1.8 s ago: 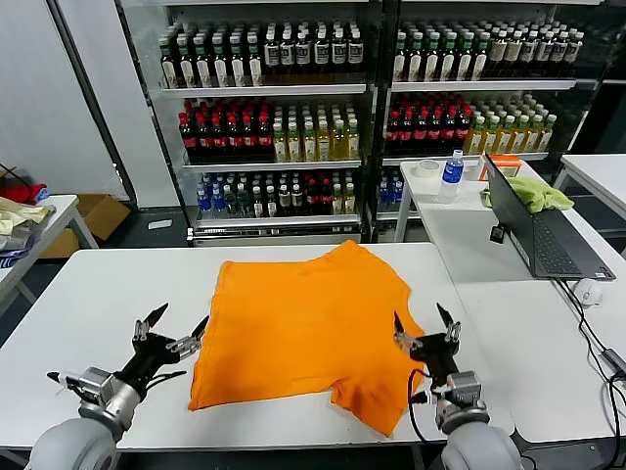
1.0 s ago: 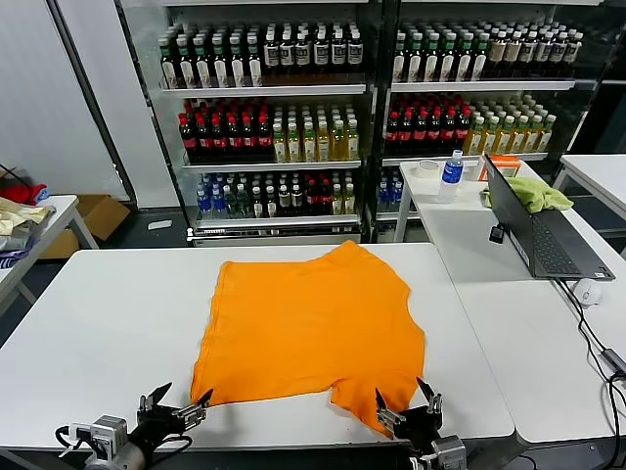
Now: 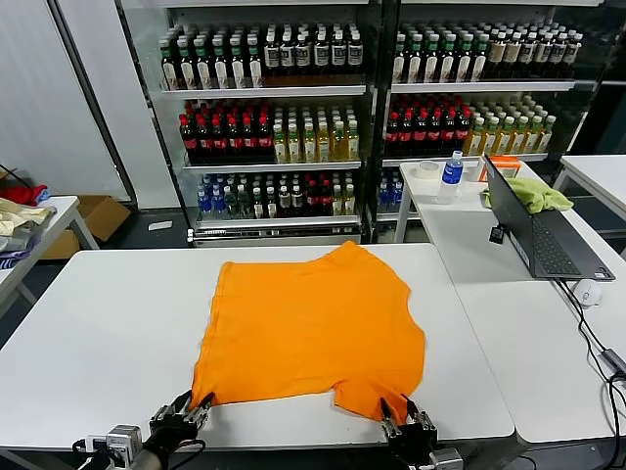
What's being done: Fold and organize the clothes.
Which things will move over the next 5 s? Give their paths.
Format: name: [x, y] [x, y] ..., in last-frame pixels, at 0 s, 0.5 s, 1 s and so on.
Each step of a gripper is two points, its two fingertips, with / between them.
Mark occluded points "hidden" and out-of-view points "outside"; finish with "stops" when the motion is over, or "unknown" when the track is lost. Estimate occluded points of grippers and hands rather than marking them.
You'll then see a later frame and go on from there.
orange T-shirt: [314, 330] [314, 331] [317, 339] [319, 346] [319, 336] [318, 335] [318, 334] [318, 334] [318, 334] [318, 336] [314, 349]
robot's left gripper: [190, 398]/[211, 399] [204, 396]/[206, 396] [195, 416]/[197, 417] [186, 394]/[188, 394] [194, 356]/[196, 356] [204, 345]/[206, 345] [199, 335]/[209, 337] [187, 353]/[218, 358] [191, 373]/[220, 376] [206, 380]/[213, 381] [196, 394]/[198, 395]
robot's right gripper: [405, 400]/[384, 404] [400, 393]/[397, 394] [420, 409]/[417, 409] [427, 387]/[424, 388] [417, 355]/[414, 356] [408, 351]/[405, 352] [412, 353]/[400, 355] [437, 362]/[402, 367] [437, 373]/[408, 375] [422, 378]/[416, 379] [423, 383]/[421, 384]

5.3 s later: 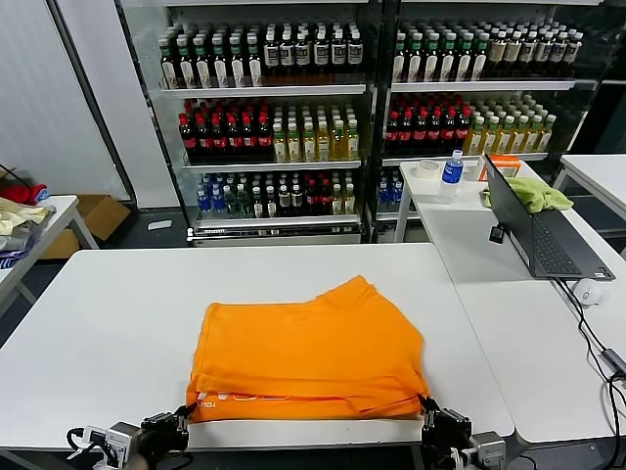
orange T-shirt: [311, 357] [311, 359] [311, 359] [311, 359] [309, 359] [309, 359] [308, 359] [307, 359] [306, 360] [307, 368] [307, 375]
robot's left gripper: [191, 405]/[193, 406] [187, 390]/[206, 396] [186, 341]/[222, 351] [191, 311]/[223, 317] [192, 301]/[222, 306] [192, 302]/[222, 307] [205, 305]/[220, 308] [212, 305]/[213, 305] [210, 305]/[211, 305] [209, 324]/[210, 324] [207, 333]/[209, 333]
robot's right gripper: [423, 395]/[420, 395] [437, 386]/[415, 391] [429, 323]/[390, 331] [392, 278]/[359, 283] [383, 271]/[352, 275] [377, 279]/[347, 282] [366, 282]/[351, 284] [362, 284]/[359, 284] [369, 288]/[366, 288] [387, 318]/[384, 318] [395, 329]/[393, 329]

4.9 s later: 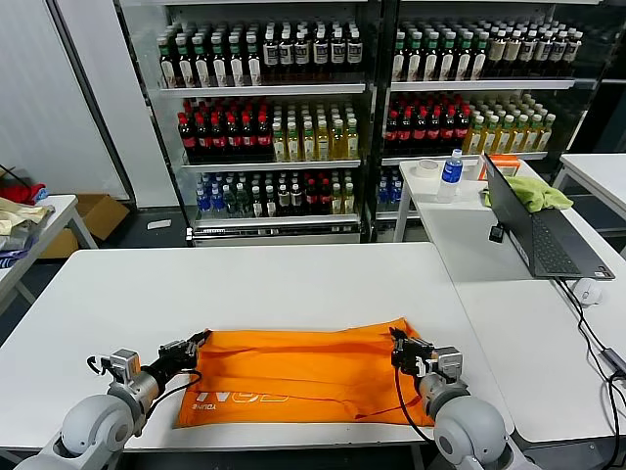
orange T-shirt: [307, 375] [308, 377] [309, 379] [309, 380] [309, 380] [309, 380] [309, 380] [305, 380] [287, 378] [258, 377] [229, 375]
robot's left gripper: [206, 331]/[208, 332] [206, 338]/[207, 338] [204, 347]/[206, 347] [205, 359]/[211, 361] [190, 349]/[219, 355] [179, 362]/[218, 362] [186, 373]/[212, 371] [201, 372]/[205, 372] [154, 359]/[156, 359] [46, 337]/[49, 337] [126, 333]/[129, 334]
robot's right gripper: [394, 328]/[392, 328] [395, 332]/[392, 333] [395, 335]/[393, 336] [398, 340]/[393, 341] [416, 340]/[388, 346] [427, 346]/[388, 353] [428, 348]/[388, 356] [430, 348]/[390, 355] [432, 336]/[391, 344] [431, 330]/[390, 338] [439, 325]/[397, 334]

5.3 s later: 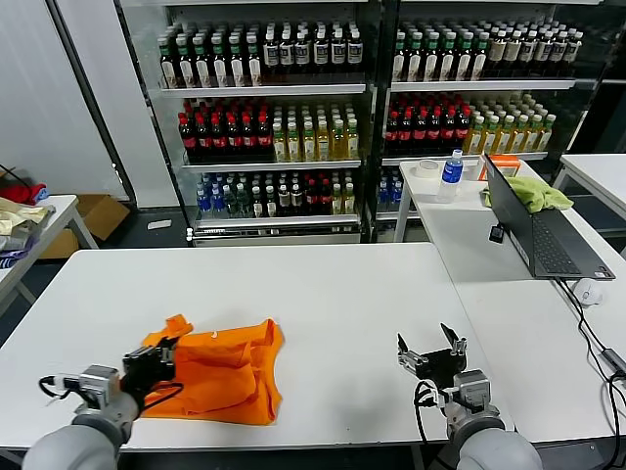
orange T-shirt: [211, 374] [213, 375] [215, 375] [215, 375] [215, 375] [215, 375] [215, 374] [188, 371] [134, 367] [135, 366] [202, 367]
robot's left gripper: [171, 334]/[174, 334] [219, 333]/[221, 333] [254, 337]/[261, 339] [217, 317]/[246, 321] [153, 347]/[191, 347] [146, 365]/[183, 363] [162, 370]/[178, 369] [159, 356]/[161, 356] [51, 325]/[55, 325] [157, 333]/[159, 333] [259, 341]/[262, 341]
robot's right gripper: [443, 325]/[401, 334] [449, 329]/[406, 337] [446, 328]/[405, 336] [442, 324]/[401, 331] [439, 322]/[398, 331] [441, 322]/[399, 330] [441, 323]/[399, 331] [443, 319]/[401, 327] [436, 315]/[395, 322] [437, 315]/[396, 323] [444, 317]/[402, 325]

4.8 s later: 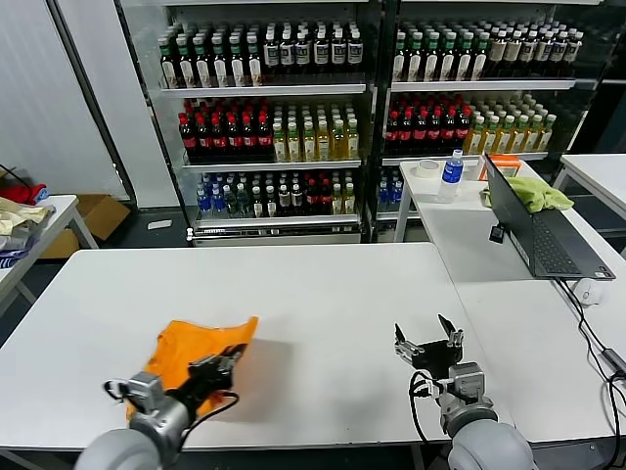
orange T-shirt: [190, 366] [221, 368] [240, 369] [240, 369] [240, 369] [240, 369] [254, 365] [291, 355] [315, 350] [321, 349] [322, 350]
robot's left gripper: [234, 343]/[236, 343] [279, 331]/[283, 332] [224, 292]/[249, 296] [117, 291]/[160, 299] [85, 296]/[131, 303] [86, 302]/[132, 310] [89, 304]/[134, 312] [97, 302]/[141, 311] [118, 292]/[160, 303] [137, 284]/[178, 295] [146, 278]/[187, 287]
robot's right gripper: [440, 317]/[398, 325] [446, 316]/[404, 324] [406, 324]/[366, 330] [335, 343]/[300, 350] [318, 354]/[284, 360] [305, 356]/[291, 358] [305, 347]/[303, 347] [345, 332]/[343, 332] [373, 327]/[371, 328] [396, 322]/[383, 323] [456, 288]/[418, 293]

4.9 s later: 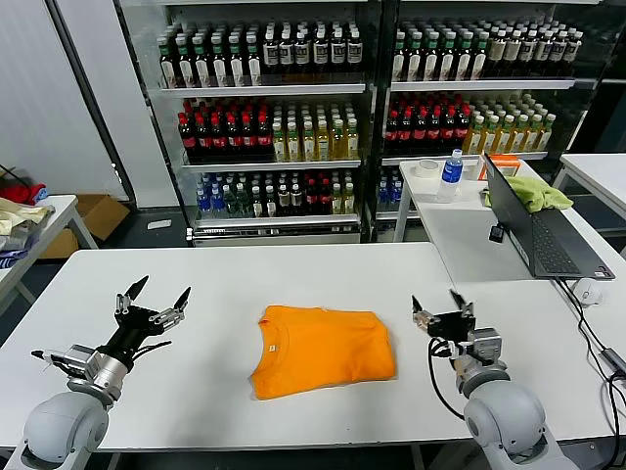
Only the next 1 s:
robot's left gripper: [145, 277]/[186, 287] [154, 279]/[194, 287] [158, 281]/[197, 292]
robot's right gripper: [445, 294]/[413, 299] [470, 280]/[429, 287] [478, 274]/[436, 281]

